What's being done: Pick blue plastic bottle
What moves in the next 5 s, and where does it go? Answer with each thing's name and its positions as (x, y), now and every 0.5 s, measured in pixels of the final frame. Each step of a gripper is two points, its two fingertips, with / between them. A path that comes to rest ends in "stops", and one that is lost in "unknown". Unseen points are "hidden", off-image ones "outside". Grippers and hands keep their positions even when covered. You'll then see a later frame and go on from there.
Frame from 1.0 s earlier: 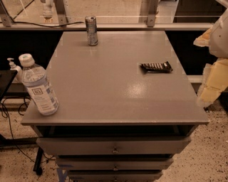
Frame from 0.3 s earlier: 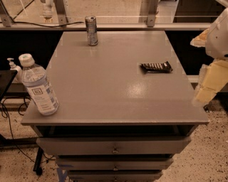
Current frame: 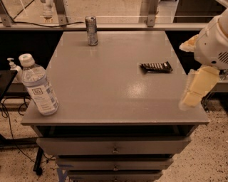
clear plastic bottle with blue and white label: (39, 86) (39, 86) (39, 86) (39, 86) (39, 86) (39, 86) (39, 86) (39, 83) (38, 81) (45, 69) (58, 50)
robot gripper: (183, 107)/(180, 48) (150, 114)/(153, 58) (117, 120)/(124, 66) (80, 119)/(93, 66) (65, 117)/(81, 65) (58, 117)/(76, 66) (45, 117)/(66, 67) (35, 104)/(50, 74) (30, 96)/(42, 78) (37, 86)/(49, 68) (52, 69)/(63, 50)

